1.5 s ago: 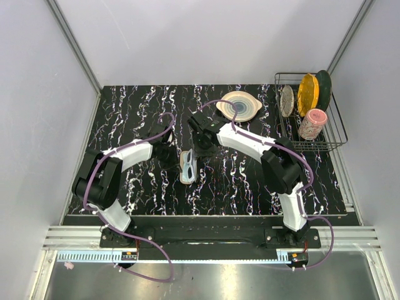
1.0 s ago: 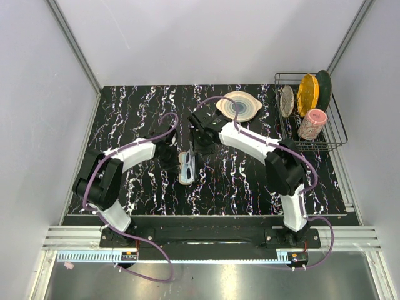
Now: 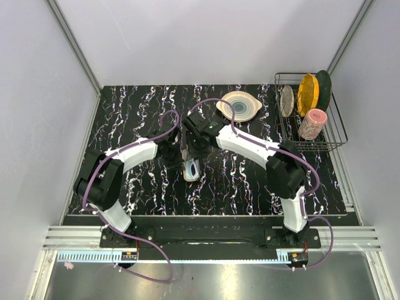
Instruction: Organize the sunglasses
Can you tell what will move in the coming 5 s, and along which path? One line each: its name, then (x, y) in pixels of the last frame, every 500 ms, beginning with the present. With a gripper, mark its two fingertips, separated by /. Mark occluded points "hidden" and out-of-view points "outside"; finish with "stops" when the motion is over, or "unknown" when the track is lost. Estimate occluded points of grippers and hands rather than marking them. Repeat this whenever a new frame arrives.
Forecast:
robot's right gripper: (188, 159)/(194, 158) (191, 162)/(197, 161) (195, 163)/(195, 163) (193, 163)/(193, 163) (191, 163)/(191, 163) (191, 160)/(191, 160) (190, 158)/(190, 158) (191, 163)/(191, 163) (190, 165)/(190, 165) (189, 165)/(194, 165) (191, 163)/(198, 163)

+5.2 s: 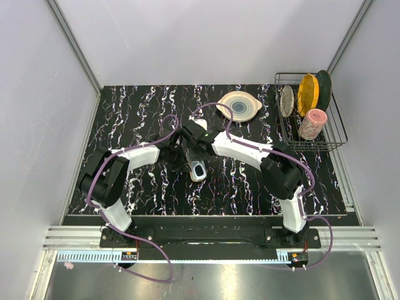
robot's right gripper: (192, 159)/(200, 159) (192, 158)/(200, 157) (195, 163)/(201, 162) (197, 162)/(204, 160) (199, 163)/(203, 162) (199, 163)/(202, 163) (196, 164)/(202, 163) (196, 162)/(204, 161) (198, 161)/(204, 161) (198, 157)/(202, 157) (204, 149)/(214, 150)

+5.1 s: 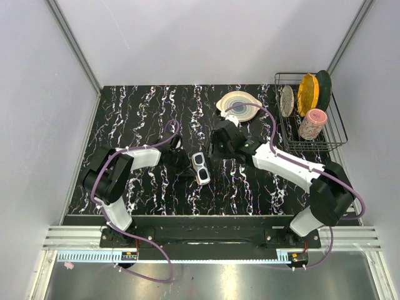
black glasses case: (202, 169) (202, 169) (202, 169) (202, 169) (201, 168) (201, 168) (201, 167) (195, 168) (192, 169) stops
robot's left gripper: (196, 174)/(196, 174) (196, 174)/(197, 174) (196, 174)/(197, 174) (196, 174)/(197, 174) (195, 175)/(196, 174) (195, 174)/(196, 174) (194, 171)/(197, 170) (189, 166)/(191, 165) (185, 166)/(187, 165) (181, 172)/(184, 171) (181, 176)/(183, 175)
robot's right gripper: (207, 152)/(216, 153) (203, 158)/(209, 158) (206, 158)/(211, 158) (208, 159)/(211, 159) (206, 159)/(208, 160) (202, 161)/(204, 161) (201, 163)/(203, 163) (201, 166)/(203, 166) (196, 167)/(206, 167) (188, 170)/(199, 168) (189, 170)/(199, 168)

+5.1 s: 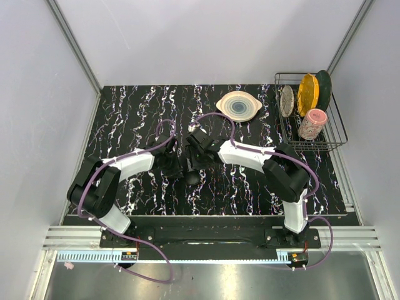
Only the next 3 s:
black glasses case: (192, 168) (191, 168) (191, 168) (198, 166) (234, 153) (237, 152) (237, 151)
robot's left gripper: (181, 176)/(183, 175) (158, 161)/(168, 157) (140, 159)/(158, 149) (140, 161)/(158, 151) (144, 164)/(162, 155) (145, 164)/(163, 156) (144, 158)/(164, 151)
robot's right gripper: (189, 170)/(200, 168) (186, 159)/(205, 155) (184, 173)/(202, 167) (194, 172)/(207, 167) (230, 158)/(244, 157) (228, 154)/(247, 153) (240, 139)/(263, 143)

